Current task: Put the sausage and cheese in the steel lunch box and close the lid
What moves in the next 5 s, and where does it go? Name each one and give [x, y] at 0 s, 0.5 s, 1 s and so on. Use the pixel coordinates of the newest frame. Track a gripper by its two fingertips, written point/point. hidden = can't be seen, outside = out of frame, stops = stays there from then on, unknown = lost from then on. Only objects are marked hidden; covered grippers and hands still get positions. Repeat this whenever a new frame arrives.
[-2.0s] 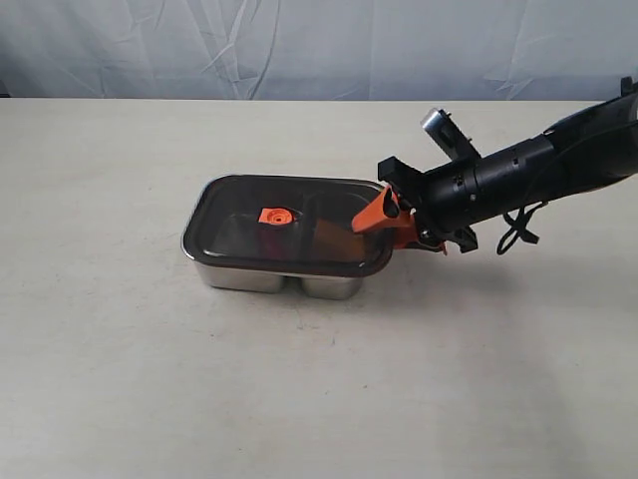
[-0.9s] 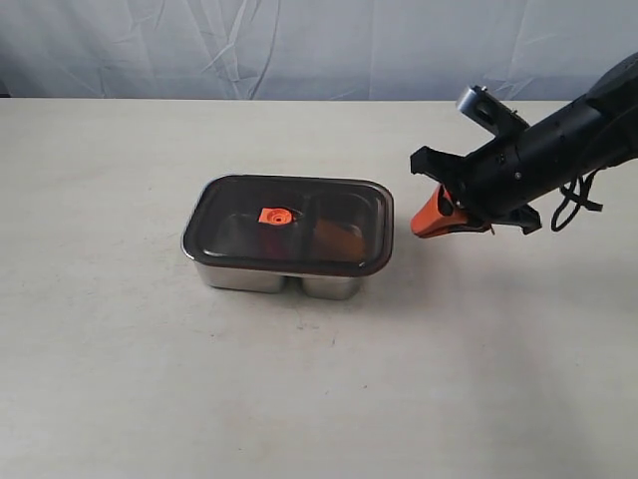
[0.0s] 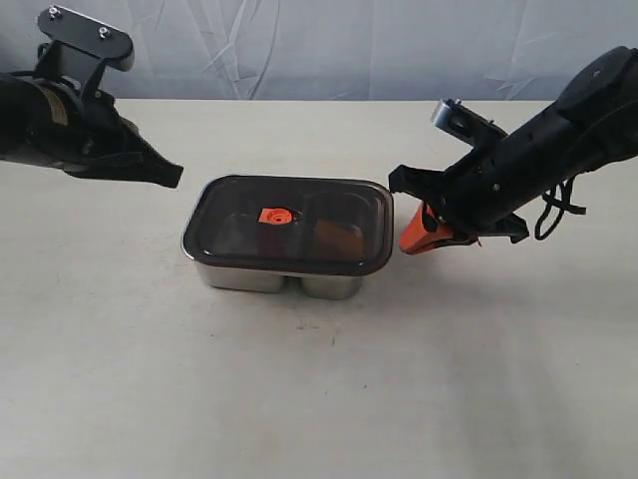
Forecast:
robot's left gripper: [138, 149]/[139, 149] [157, 157]/[158, 157] [157, 157]/[158, 157] [157, 157]/[158, 157] [155, 161]/[155, 162] [159, 195]/[160, 195] [170, 196]/[171, 196] [194, 200]/[194, 201] [195, 204]/[195, 204] [199, 217]/[200, 217] [202, 214]/[203, 215]
robot's right gripper: [400, 245]/[404, 246] [393, 281]/[393, 281] [405, 246]/[405, 246] [387, 254]/[387, 254] [392, 249]/[392, 249] [416, 186]/[416, 186] [390, 175]/[390, 175] [371, 171]/[371, 171] [348, 195]/[348, 195] [347, 201]/[347, 201] [343, 214]/[343, 214]

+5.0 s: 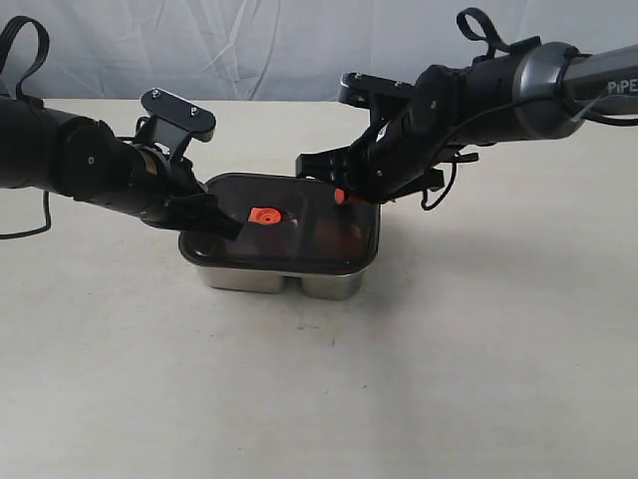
robot's left gripper: [202, 214]/[203, 215] [205, 210]/[205, 210] [175, 126]/[176, 127] [13, 85]/[14, 85] outside outside outside outside outside outside outside
robot's right gripper: [343, 214]/[343, 214] [347, 223]/[347, 223] [374, 144]/[374, 144] [481, 200]/[481, 200] [500, 302]/[500, 302] outside outside outside stops

